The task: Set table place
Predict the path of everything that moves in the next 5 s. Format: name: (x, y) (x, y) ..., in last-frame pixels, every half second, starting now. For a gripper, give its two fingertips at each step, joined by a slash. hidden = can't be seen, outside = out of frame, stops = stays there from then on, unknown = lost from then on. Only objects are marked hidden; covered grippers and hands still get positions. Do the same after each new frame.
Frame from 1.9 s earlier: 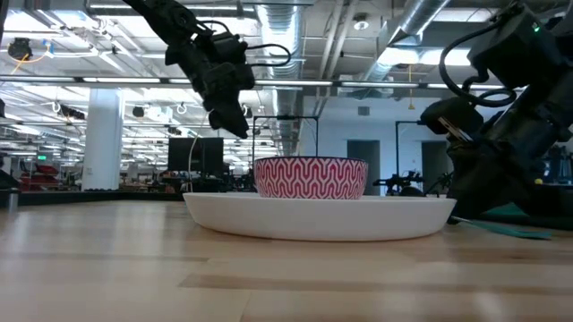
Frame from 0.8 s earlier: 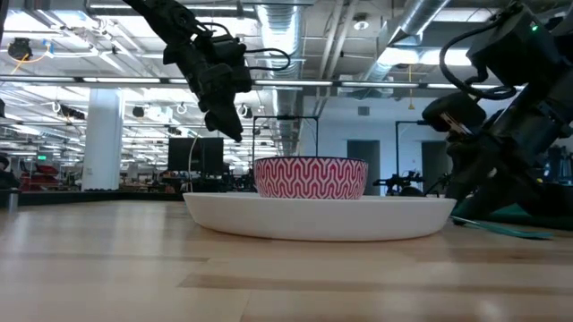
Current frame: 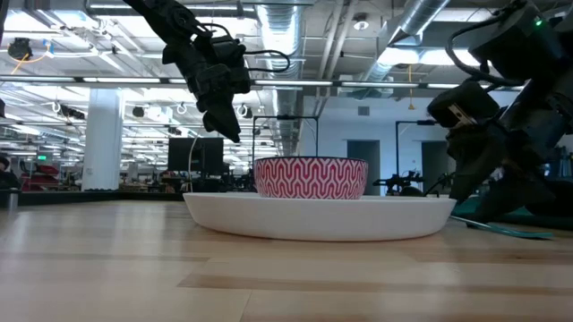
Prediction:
teal plastic fork: (500, 229) (500, 229) (497, 229) (493, 229) (489, 229) stops
robot's right gripper: (461, 214)/(484, 236) (504, 217)/(531, 241) (513, 224)/(541, 247) (502, 220)/(528, 243) (492, 216)/(517, 239) (494, 194)/(517, 218) outside outside outside outside outside

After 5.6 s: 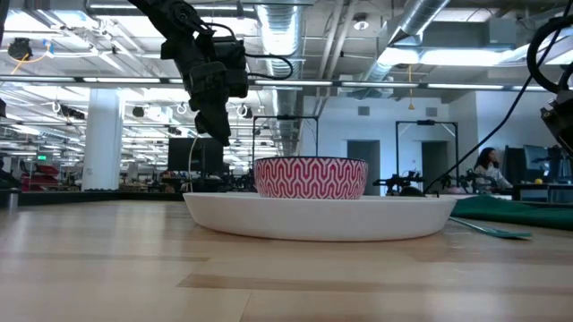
teal plastic spoon: hidden hidden hidden (403, 93) (326, 103) (260, 141) (256, 159) (267, 152) (275, 144) (282, 140) (282, 140)
red and white patterned bowl: (311, 181) (311, 181) (311, 181) (311, 181) (311, 181) (311, 181) (311, 181) (316, 180) (321, 177) stops
robot's left gripper: (227, 145)/(228, 137) (227, 145)/(227, 137) (227, 146)/(227, 137) (227, 145)/(228, 136) (228, 144)/(229, 134) (211, 147)/(211, 136) (203, 147)/(202, 137) (196, 148)/(195, 137) stops
robot's right gripper: outside outside outside (529, 142)/(531, 148) (382, 122)/(382, 126) (323, 147)/(324, 150) (319, 161)/(321, 167) (327, 164)/(331, 172) (344, 174)/(348, 181) stops

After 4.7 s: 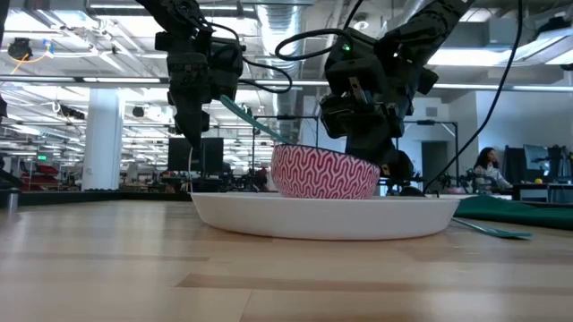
teal plastic spoon: (282, 140) (282, 140) (293, 135) (301, 154) (297, 146) stops
robot's left gripper: (196, 148)/(195, 137) (196, 148)/(195, 137) (196, 148)/(195, 137) (196, 148)/(195, 137) (196, 148)/(195, 137) (213, 143)/(212, 134) (227, 68)/(229, 61) (188, 78)/(192, 74) (172, 99)/(176, 96) (162, 86)/(166, 83) (157, 94)/(161, 92)
robot's right gripper: (345, 174)/(348, 181) (345, 173)/(349, 181) (340, 166)/(347, 181) (329, 150)/(337, 166) (332, 157)/(340, 171) (348, 38)/(352, 50) (397, 23)/(396, 32) (426, 63)/(424, 70) (433, 81)/(432, 87) (433, 84)/(433, 90) (433, 91)/(433, 96)

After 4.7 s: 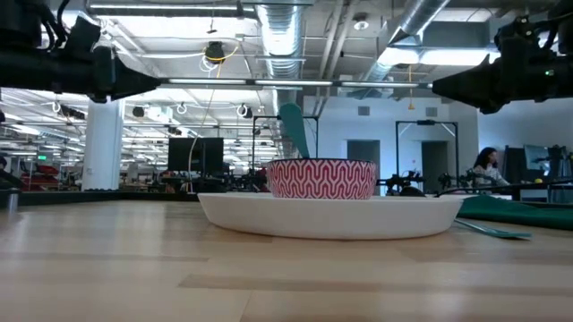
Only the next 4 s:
robot's left gripper: (157, 87)/(161, 85) (157, 95)/(161, 93) stops

